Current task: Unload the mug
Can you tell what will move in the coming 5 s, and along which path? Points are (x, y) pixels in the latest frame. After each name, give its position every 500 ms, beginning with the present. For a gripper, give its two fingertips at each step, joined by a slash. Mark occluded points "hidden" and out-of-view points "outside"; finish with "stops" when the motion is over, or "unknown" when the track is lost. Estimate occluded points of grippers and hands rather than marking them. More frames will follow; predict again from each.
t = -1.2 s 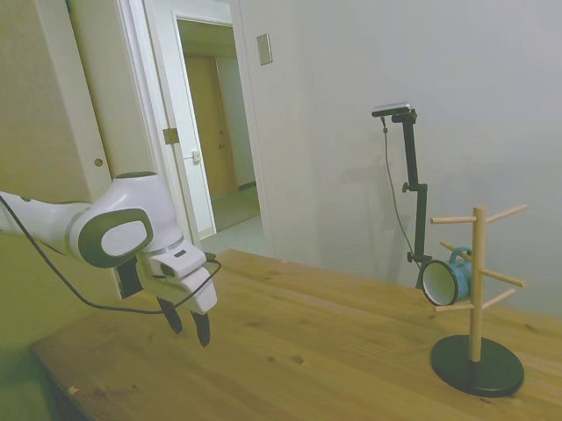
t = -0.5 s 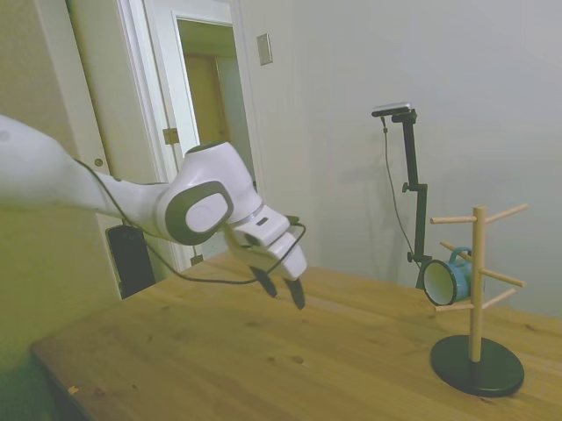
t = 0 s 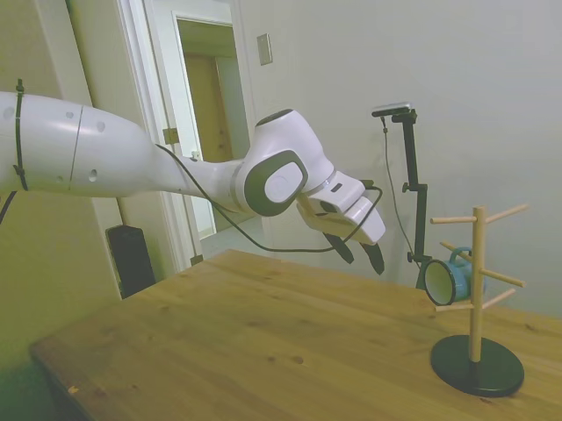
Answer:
blue enamel mug: (449, 280) (449, 280) (448, 280) (447, 280) (446, 278) (447, 277) (445, 275) (433, 262) (405, 248) (350, 257) (284, 279)
gripper: (381, 270)/(353, 260) (408, 279)/(381, 267) (442, 279)/(415, 266) (462, 288)/(435, 275) (456, 283)/(435, 273) (446, 277)/(435, 272) (437, 275)/(436, 275) (425, 256)/(425, 256) (401, 248)/(401, 248) (340, 240)/(340, 240) (273, 279)/(273, 279)

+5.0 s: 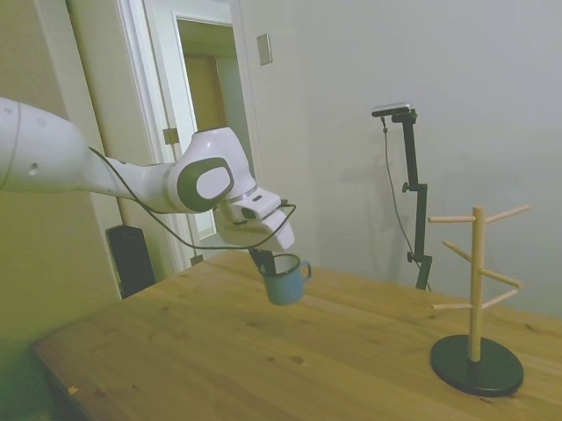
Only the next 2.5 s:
blue enamel mug: (284, 279) (276, 314) (280, 327) (281, 331) (281, 332) (286, 335)
gripper: (273, 279)/(273, 279) (263, 316)/(263, 316) (267, 323)/(267, 323) (268, 329)/(268, 329) (269, 329)/(269, 329) (282, 321)/(271, 318)

